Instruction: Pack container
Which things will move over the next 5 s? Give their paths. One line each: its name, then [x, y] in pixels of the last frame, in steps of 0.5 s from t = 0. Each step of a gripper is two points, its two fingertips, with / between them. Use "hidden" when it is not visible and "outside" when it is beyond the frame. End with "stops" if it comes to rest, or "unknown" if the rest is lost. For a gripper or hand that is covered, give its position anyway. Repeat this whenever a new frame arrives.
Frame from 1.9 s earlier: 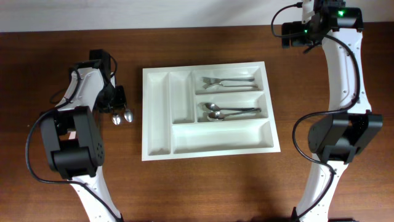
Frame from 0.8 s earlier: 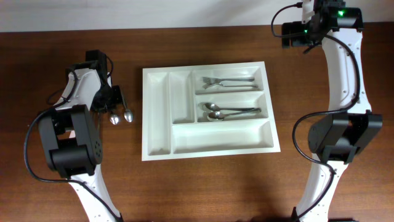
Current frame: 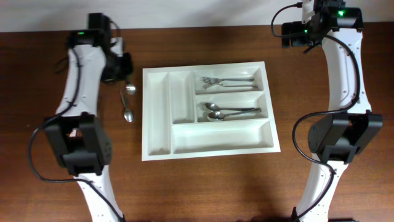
small metal teaspoon: [127, 78] [152, 88] [176, 98] [181, 100] stops
small metal teaspoon: [126, 106] hidden hidden hidden hidden [126, 106] [130, 102] [136, 77] [173, 75] [183, 89] [184, 95]
robot's left gripper: [131, 78]/[131, 78] [179, 85]/[180, 85] [178, 88]/[185, 88] [134, 84]/[143, 82] [122, 94]/[134, 91] [121, 111]/[132, 107] [129, 111]/[129, 111] [132, 80]/[132, 80] [180, 72]/[180, 72] [182, 88]/[183, 88] [167, 94]/[179, 93]

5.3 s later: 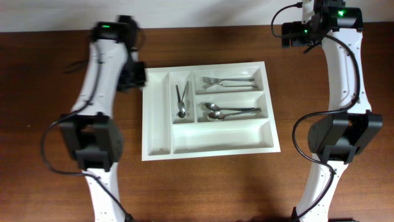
robot's left gripper: [128, 92]/[140, 90] [98, 86]/[107, 85] [94, 104]/[103, 103] [101, 114]/[109, 113] [101, 114]/[109, 113] [100, 114]/[108, 113] [98, 112]/[106, 111] [97, 109]/[105, 109] [97, 106]/[105, 106] [98, 112]/[106, 112] [102, 114]/[103, 114]

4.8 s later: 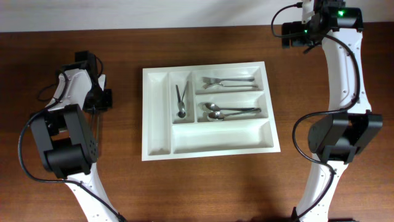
long metal tongs: [94, 127] [96, 129] [138, 126] [179, 122] [213, 122] [214, 136] [210, 138] stops
robot's left gripper: [99, 112]/[104, 112] [102, 115]/[102, 115] [116, 65]/[116, 65] [201, 87]/[201, 87] [232, 124]/[232, 124] [230, 135]/[231, 139] [222, 104]/[229, 116] [99, 62]/[122, 67] [52, 89]/[81, 90] [71, 122]/[94, 122] [68, 129]/[90, 128]

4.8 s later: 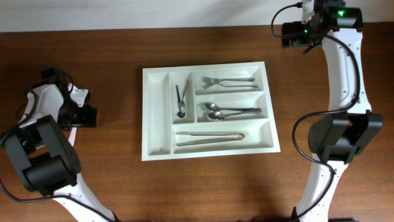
pale pink plastic knife: [75, 124] [75, 124] [77, 124] [79, 123] [114, 97] [150, 84] [163, 96] [160, 104] stops
robot's left gripper: [74, 127]/[96, 127] [68, 128]/[86, 126] [74, 128]/[86, 127] [80, 128]/[82, 128] [97, 85]/[99, 85] [160, 86]/[162, 86] [159, 97]/[162, 97] [146, 102]/[173, 99] [98, 80]/[124, 69] [83, 85]/[109, 71] [83, 85]/[109, 71]

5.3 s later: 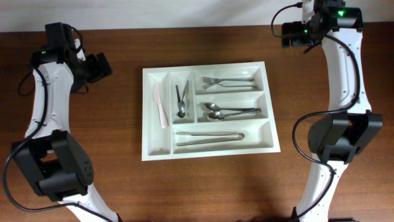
robot's left gripper: [83, 85]/[109, 71] [83, 84]/[109, 71] [36, 70]/[79, 56] [63, 144]/[100, 131] [92, 148]/[123, 140] [94, 148]/[126, 142] stops
robot's right gripper: [283, 39]/[313, 36] [283, 39]/[313, 36] [283, 39]/[313, 36] [283, 39]/[313, 36] [283, 39]/[313, 36] [283, 39]/[313, 36] [283, 39]/[313, 36] [283, 39]/[313, 36] [302, 9]/[342, 4] outside [356, 161]/outside

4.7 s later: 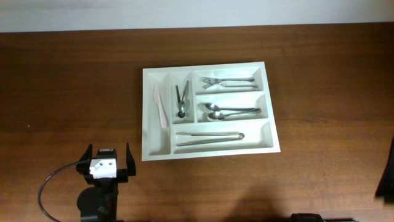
robot's right gripper: [393, 128]/outside [322, 138]/[368, 139] [290, 130]/[320, 134] [283, 134]/[312, 137] stops

